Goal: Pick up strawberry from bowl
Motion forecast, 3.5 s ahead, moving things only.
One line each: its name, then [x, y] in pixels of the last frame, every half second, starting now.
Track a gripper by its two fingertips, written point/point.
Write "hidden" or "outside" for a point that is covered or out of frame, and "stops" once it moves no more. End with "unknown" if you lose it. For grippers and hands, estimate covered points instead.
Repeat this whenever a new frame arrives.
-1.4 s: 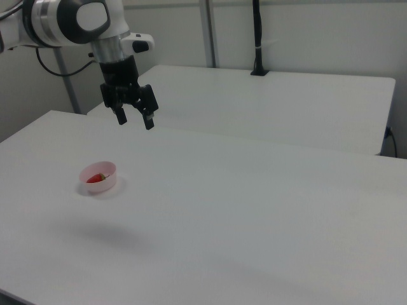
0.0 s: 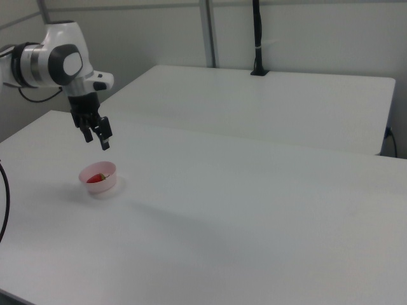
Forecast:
red strawberry: [97, 179] [97, 179] [97, 179] [103, 177] [124, 171] [145, 164] [165, 182] [177, 194]
gripper: [107, 149]/[91, 142] [101, 168]/[89, 161] [104, 180]/[93, 173] [105, 184]/[98, 180] [100, 155]/[93, 151] [150, 163]/[141, 161] [179, 187]/[169, 185] [190, 186]/[173, 182]

